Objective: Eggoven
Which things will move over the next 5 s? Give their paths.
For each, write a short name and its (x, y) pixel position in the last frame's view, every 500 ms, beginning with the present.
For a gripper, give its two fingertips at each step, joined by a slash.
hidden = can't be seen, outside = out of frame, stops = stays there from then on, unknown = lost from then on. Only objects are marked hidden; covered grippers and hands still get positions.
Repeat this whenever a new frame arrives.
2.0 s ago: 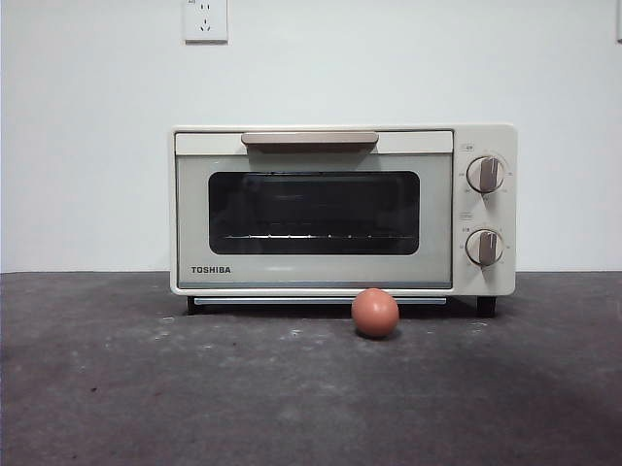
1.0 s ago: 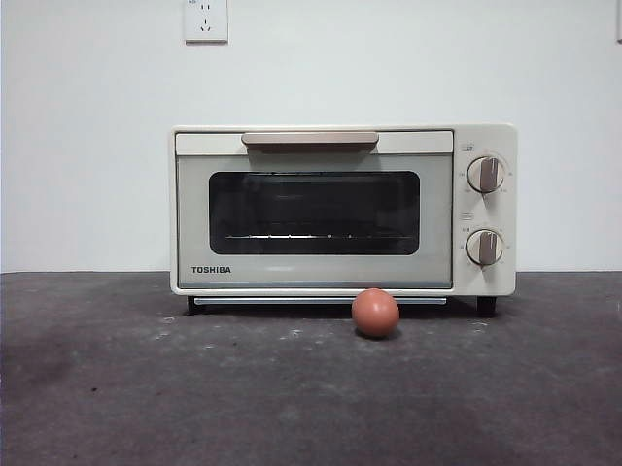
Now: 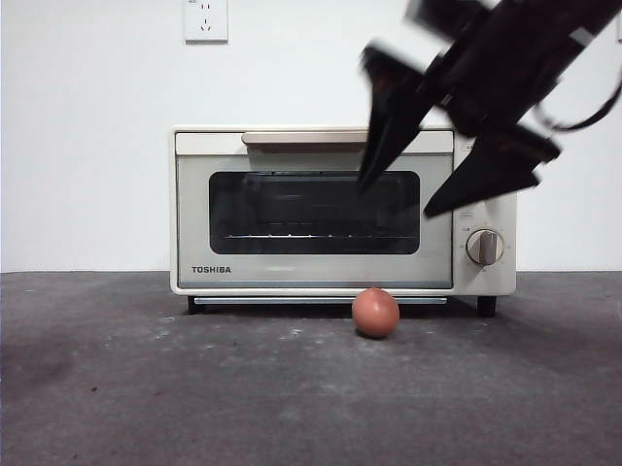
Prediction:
brown egg: (375, 313) (375, 313) (375, 313) (377, 313) (380, 303) (418, 160) (500, 0) hidden hidden hidden hidden
toaster oven door: (314, 210) (314, 210) (314, 210) (314, 210) (314, 210) (314, 210) (314, 210) (314, 210) (314, 210) (314, 211) (310, 286)
left gripper: outside outside outside outside outside outside (236, 50)/(241, 44) (286, 110)/(291, 105) (292, 134)/(297, 129) (317, 138)/(322, 132) (350, 204)/(360, 196)
right gripper: (360, 192)/(426, 215) (344, 279)/(409, 285) (341, 315)/(403, 317) (347, 326)/(405, 327) (349, 315)/(401, 312) (380, 169)/(435, 173) (452, 0)/(502, 18) outside outside outside outside

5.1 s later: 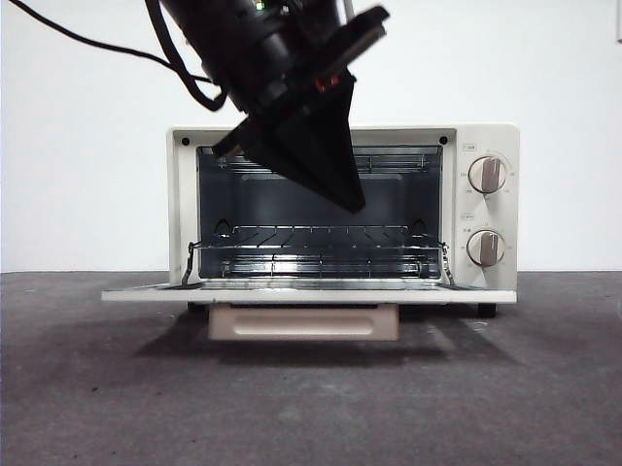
brown egg: hidden (439, 89) (375, 214) (392, 225) (389, 227) (388, 227) (388, 227) (388, 227) (388, 226) (390, 217) (384, 211)
toaster oven door: (310, 296) (310, 306) (310, 306) (310, 306) (310, 306) (310, 306) (310, 306) (310, 306) (310, 303) (313, 272) (314, 229)
left gripper: (354, 213)/(364, 205) (229, 45)/(238, 39) (65, 81)/(75, 73) (44, 104)/(55, 95) (45, 104)/(56, 95) (47, 101)/(59, 93) (59, 97)/(69, 89) (112, 228)/(119, 221) (132, 329)/(140, 321) (159, 308)/(165, 299) (181, 240)/(185, 233)
right gripper: outside (394, 101)/(457, 108) (342, 221)/(397, 224) (360, 231)/(411, 235) (355, 232)/(408, 237) (353, 213)/(408, 222) (360, 155)/(408, 169) outside outside outside outside

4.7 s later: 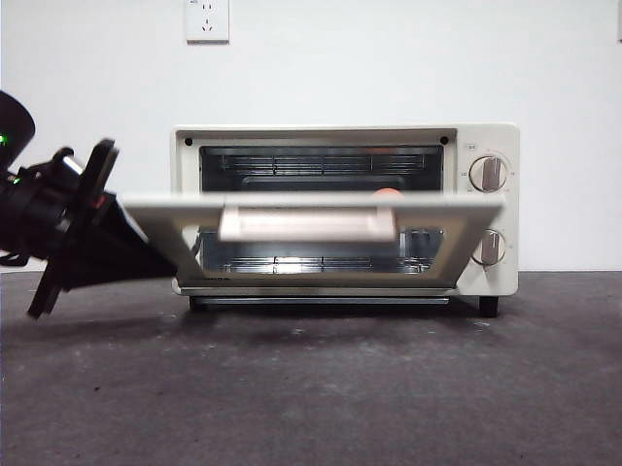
brown egg: (388, 208) (382, 214) (378, 217) stops
toaster oven door: (313, 240) (314, 221) (315, 210) stops
left gripper: (173, 277)/(178, 269) (185, 217)/(189, 210) (181, 157)/(185, 151) (137, 93)/(143, 85) (92, 46)/(99, 37) (77, 44)/(85, 34) (75, 40)/(84, 30) outside outside outside outside
right gripper: outside outside outside outside (476, 85)/(488, 97) (480, 100)/(489, 110) (481, 94)/(490, 105) stops

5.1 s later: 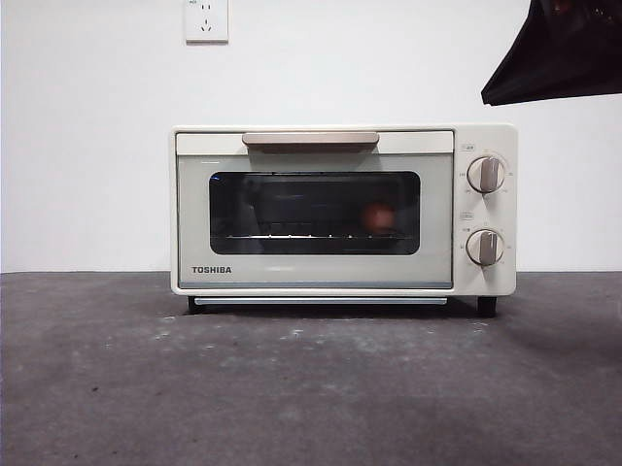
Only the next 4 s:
right gripper: (481, 94)/(490, 105) (483, 93)/(492, 104) (565, 48)/(572, 58) outside outside outside outside outside outside

